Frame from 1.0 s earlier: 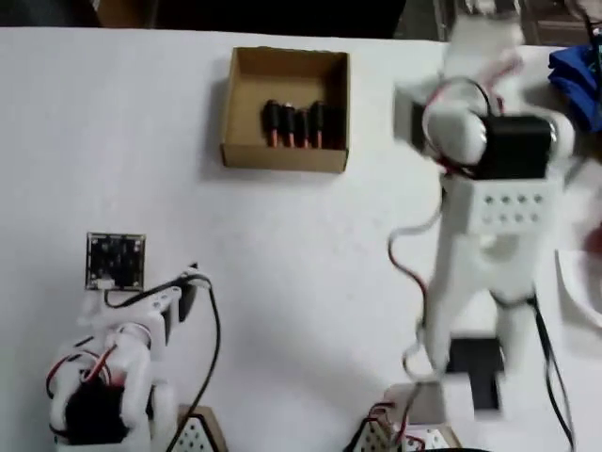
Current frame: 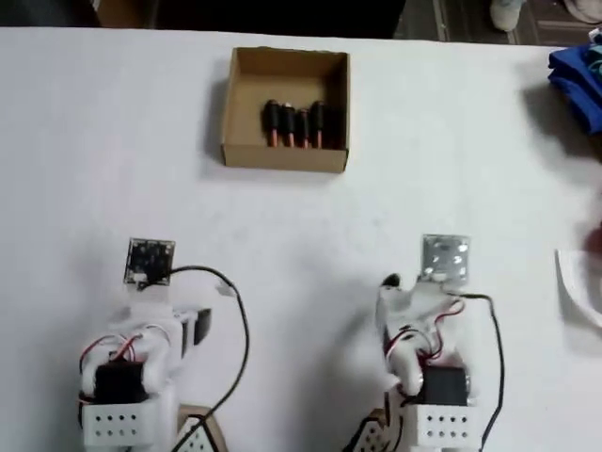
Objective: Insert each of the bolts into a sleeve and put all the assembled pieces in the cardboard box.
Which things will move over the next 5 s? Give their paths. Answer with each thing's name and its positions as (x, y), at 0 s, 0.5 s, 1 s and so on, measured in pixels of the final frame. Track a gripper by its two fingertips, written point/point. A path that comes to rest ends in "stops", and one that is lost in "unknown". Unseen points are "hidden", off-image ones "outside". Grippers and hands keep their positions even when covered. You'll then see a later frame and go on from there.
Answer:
left gripper: (209, 311)/(162, 307) (223, 315)/(176, 307) stops
right gripper: (394, 277)/(427, 290) (380, 313)/(412, 313) stops

